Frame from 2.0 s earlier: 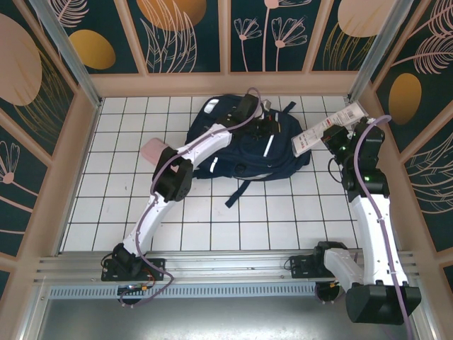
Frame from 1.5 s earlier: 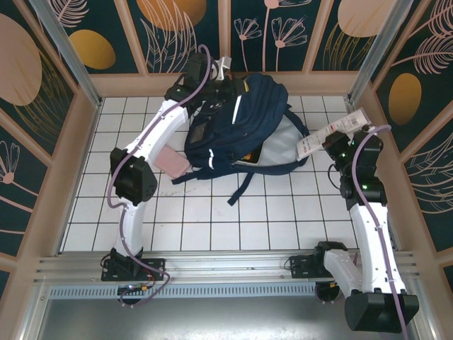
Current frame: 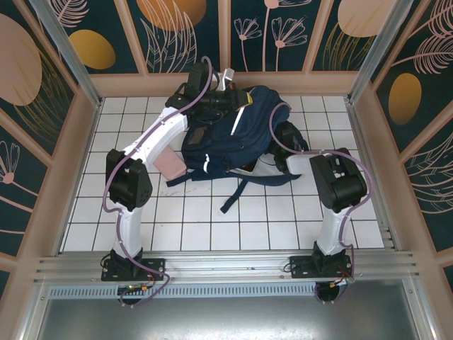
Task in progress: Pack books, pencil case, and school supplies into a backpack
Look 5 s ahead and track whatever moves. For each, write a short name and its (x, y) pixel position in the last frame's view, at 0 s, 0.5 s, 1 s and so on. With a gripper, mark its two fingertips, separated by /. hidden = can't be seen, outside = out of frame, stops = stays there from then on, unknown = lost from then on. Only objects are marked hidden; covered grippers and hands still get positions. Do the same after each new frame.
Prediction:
navy blue backpack: (241, 137) (241, 136) (241, 136) (239, 144) (239, 144) (241, 144) (241, 143) (241, 143) (243, 144) (243, 145) (248, 143)
pink pencil case: (164, 158) (164, 158) (164, 158) (163, 158) (163, 158) (163, 158) (163, 158) (164, 158) (166, 160) (168, 166) (171, 167)
robot's left gripper: (252, 99)/(253, 98) (250, 96)/(250, 96) (248, 97)/(249, 96) (248, 111)/(252, 108) (176, 117)/(186, 107) (137, 173)/(143, 157) (145, 173)/(148, 158) (152, 166)/(155, 151) (154, 170)/(157, 155) (146, 168)/(152, 153) (146, 167)/(152, 152)
robot's right gripper: (240, 131)/(241, 132) (241, 128)/(249, 137) (260, 128)/(269, 136) (294, 131)/(305, 140) (238, 131)/(253, 132) (162, 148)/(177, 145) (158, 152)/(172, 149) (159, 152)/(173, 150) (159, 159)/(172, 157) (162, 169)/(176, 166) (168, 168)/(183, 165)

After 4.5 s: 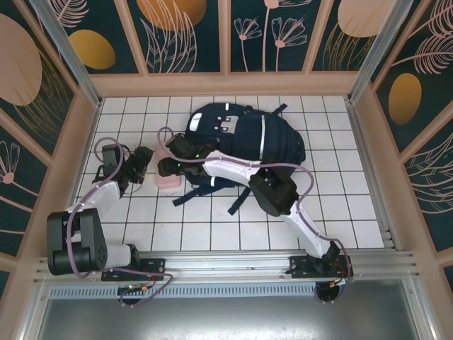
navy blue backpack: (243, 145) (248, 143) (255, 139) stops
pink pencil case: (168, 166) (171, 167) (172, 167) (172, 168) (176, 177) (179, 186) (178, 187) (176, 188) stops
robot's left gripper: (146, 167)/(151, 152) (146, 167)/(152, 152) (151, 168)/(158, 154) (157, 169)/(165, 155) (163, 174)/(170, 160) (168, 188)/(174, 173) (171, 185)/(177, 172) (166, 178)/(174, 165) (160, 186)/(170, 173) (165, 189)/(173, 176) (165, 191)/(172, 178)
robot's right gripper: (162, 169)/(176, 166) (169, 168)/(183, 165) (178, 156)/(193, 154) (167, 169)/(182, 165) (171, 178)/(186, 175) (176, 193)/(193, 191) (174, 192)/(189, 192) (172, 189)/(186, 190) (176, 193)/(190, 194) (171, 193)/(185, 194) (167, 184)/(181, 186)

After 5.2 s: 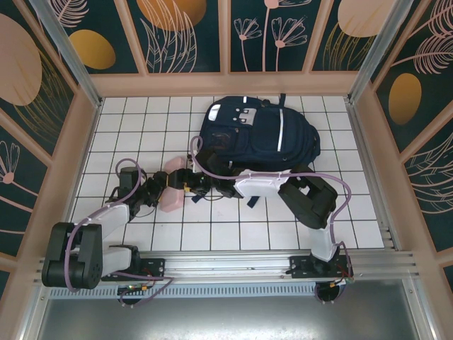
pink pencil case: (173, 184) (169, 186) (171, 187) (176, 189) (176, 187) (176, 181) (175, 175) (175, 171) (174, 168) (172, 164) (171, 161)
robot's left gripper: (164, 191)/(172, 177) (161, 193)/(168, 179) (166, 198)/(172, 186) (146, 180)/(157, 166) (126, 173)/(139, 158) (132, 176)/(144, 161) (153, 178)/(164, 163) (170, 170)/(173, 161) (167, 161)/(168, 156) (160, 153)/(160, 148) (160, 152)/(159, 147)
robot's right gripper: (166, 184)/(179, 186) (162, 182)/(176, 185) (167, 182)/(183, 183) (170, 180)/(191, 174) (169, 203)/(188, 188) (170, 209)/(185, 193) (181, 196)/(200, 181) (175, 199)/(193, 185) (177, 192)/(199, 181) (193, 169)/(204, 175) (186, 162)/(190, 172)

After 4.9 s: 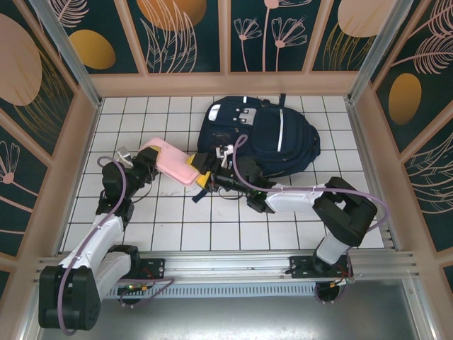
navy blue backpack: (257, 137) (257, 137) (257, 137) (257, 137) (257, 137) (256, 137) (255, 138) (254, 138) (243, 140) (229, 146) (217, 152)
pink pencil case: (170, 161) (174, 161) (237, 132) (331, 122) (339, 134) (334, 140) (331, 142) (329, 142) (322, 145) (290, 152) (254, 159)
robot's left gripper: (160, 153)/(159, 148) (161, 153)/(159, 144) (173, 124)/(181, 114) (246, 118)/(259, 112) (280, 125)/(290, 119) (287, 125)/(293, 121) (287, 128)/(292, 125) (288, 129)/(289, 129) (251, 107)/(251, 107) (222, 111)/(223, 111) (222, 115)/(223, 115)
robot's right gripper: (187, 162)/(191, 172) (186, 166)/(188, 170) (245, 132)/(247, 136) (331, 135)/(335, 141) (335, 146)/(340, 151) (330, 151)/(335, 156) (328, 153)/(333, 158) (327, 153)/(332, 158) (318, 154)/(324, 158) (288, 161)/(293, 164) (268, 164)/(270, 167)

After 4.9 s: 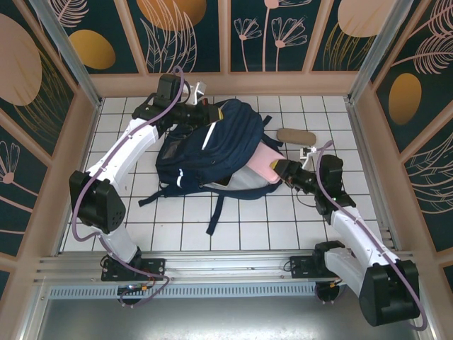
navy blue backpack: (217, 152) (217, 152) (214, 151) (211, 150) (203, 155) (200, 161) stops
pink pencil case: (259, 159) (232, 159) hidden hidden hidden hidden hidden hidden hidden hidden hidden
robot's left gripper: (223, 115)/(223, 114) (223, 116)/(223, 115) (223, 116)/(223, 115) (207, 112)/(207, 111) (199, 120)/(199, 120) (207, 145)/(207, 145) stops
robot's right gripper: (271, 165)/(274, 167) (242, 164)/(245, 168) (205, 155)/(213, 162) (213, 152)/(227, 160) (248, 143)/(265, 151) (286, 101)/(304, 112) (304, 111)/(317, 123) (296, 123)/(307, 135) (279, 134)/(296, 143) (277, 134)/(296, 142) (286, 135)/(298, 140)

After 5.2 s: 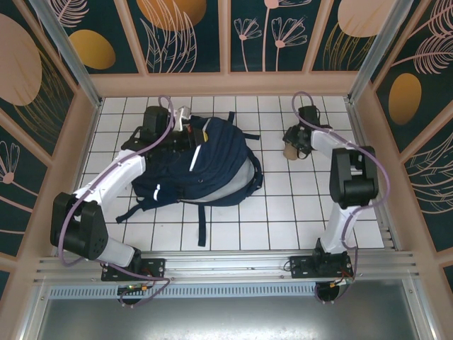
navy blue backpack: (197, 162) (195, 159) (195, 158) (195, 158) (197, 158) (197, 158) (198, 164) (206, 170) (213, 172) (216, 170) (219, 166)
brown glasses case: (294, 141) (271, 146) (239, 155) hidden hidden hidden hidden hidden hidden hidden hidden
robot's left gripper: (207, 135)/(207, 135) (198, 123)/(199, 123) (199, 122)/(199, 122) (199, 122)/(199, 122) (198, 121)/(198, 121) (198, 121)/(198, 121) (222, 153)/(223, 153) (245, 168)/(247, 168) (204, 164)/(217, 163) (175, 195)/(176, 194) (180, 166)/(185, 162)
robot's right gripper: (288, 138)/(300, 144) (263, 140)/(272, 145) (231, 154)/(238, 158) (202, 137)/(209, 141) (200, 138)/(214, 144) (213, 139)/(229, 143) (254, 134)/(270, 141) (244, 133)/(259, 139) (246, 137)/(261, 142) (248, 139)/(262, 144) (256, 156)/(271, 162)

